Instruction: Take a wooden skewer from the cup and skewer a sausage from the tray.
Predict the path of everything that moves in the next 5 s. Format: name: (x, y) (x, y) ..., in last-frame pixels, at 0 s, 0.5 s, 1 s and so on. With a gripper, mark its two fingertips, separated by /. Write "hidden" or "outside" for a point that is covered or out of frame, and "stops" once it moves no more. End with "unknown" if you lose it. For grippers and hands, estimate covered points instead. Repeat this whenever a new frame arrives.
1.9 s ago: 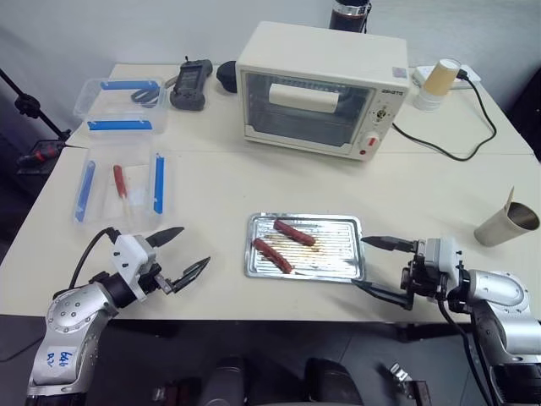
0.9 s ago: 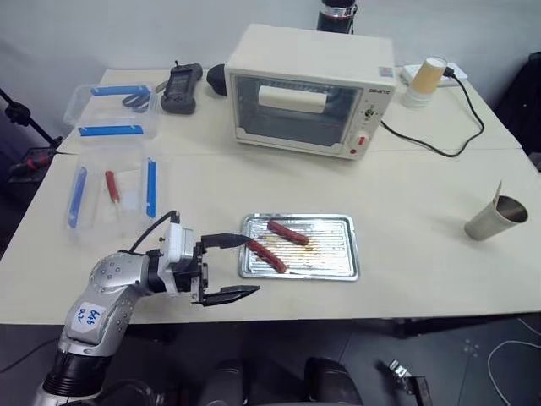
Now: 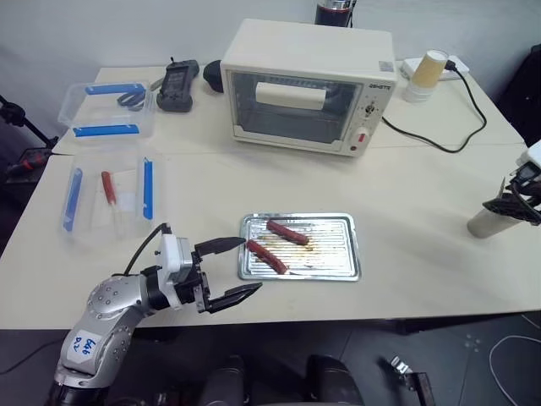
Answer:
wooden skewer: (496, 204) (497, 204) (497, 204) (498, 203) (500, 204) (501, 205) (502, 205) (518, 192) (402, 175) (343, 165) (318, 169)
left gripper: (246, 240)/(262, 283) (245, 237)/(262, 281) (245, 235)/(262, 279) (245, 231)/(262, 274) (244, 232)/(261, 273) (244, 232)/(261, 274) (244, 232)/(262, 274) (244, 228)/(262, 268) (255, 194)/(274, 235) (281, 164)/(306, 203) (309, 148)/(332, 178)
right gripper: (499, 195)/(483, 204) (499, 191)/(485, 200) (499, 184)/(487, 191) (503, 181)/(492, 187) (504, 173)/(485, 188) (503, 177)/(485, 191) (494, 189)/(487, 194) (520, 159)/(517, 163) (414, 143)/(412, 147) (364, 131)/(362, 135) (343, 134)/(341, 138)

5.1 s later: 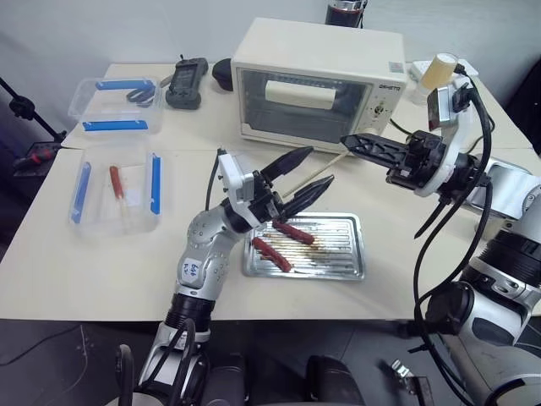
wooden skewer: (317, 173) (318, 171) (316, 174) (316, 175) (311, 165) (204, 226) (165, 240) (164, 243) (167, 242) (171, 241) (194, 263)
red sausage: (272, 255) (272, 255) (272, 255) (272, 255) (272, 255) (272, 255) (272, 255) (267, 255) (267, 255) (268, 253) (283, 247)
left gripper: (313, 147)/(334, 176) (319, 156)/(326, 166) (322, 159)/(334, 176) (326, 164)/(335, 173) (312, 163)/(318, 169) (211, 219)/(216, 224) (174, 233)/(179, 236) (174, 235)/(179, 238) (176, 235)/(181, 239) (181, 234)/(186, 238) (209, 256)/(213, 261)
right gripper: (341, 137)/(340, 141) (341, 137)/(339, 141) (338, 139)/(336, 142) (339, 140)/(337, 144) (353, 151)/(350, 155) (402, 207)/(389, 236) (320, 215)/(312, 250) (265, 231)/(255, 265) (258, 241)/(252, 262) (256, 244)/(253, 256) (271, 240)/(269, 250)

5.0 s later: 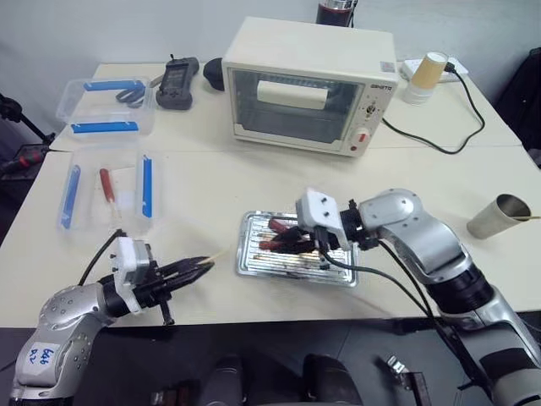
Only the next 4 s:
wooden skewer: (196, 265) (225, 266) (226, 265) (232, 265) (235, 264) (247, 261) (262, 257) (202, 222) (87, 162)
red sausage: (284, 246) (295, 250) (296, 252) (295, 253) (294, 254) (295, 255) (300, 253) (227, 211) (95, 135)
left gripper: (211, 257)/(215, 263) (236, 261)/(238, 269) (236, 260)/(239, 268) (241, 259)/(244, 267) (244, 259)/(248, 267) (255, 257)/(257, 264) (269, 253)/(271, 261) (206, 221)/(210, 226) (85, 164)/(93, 163)
right gripper: (272, 239)/(270, 250) (283, 244)/(281, 255) (283, 246)/(281, 258) (283, 248)/(281, 259) (281, 249)/(280, 260) (281, 250)/(280, 261) (286, 248)/(285, 259) (309, 228)/(305, 254) (358, 189)/(342, 233)

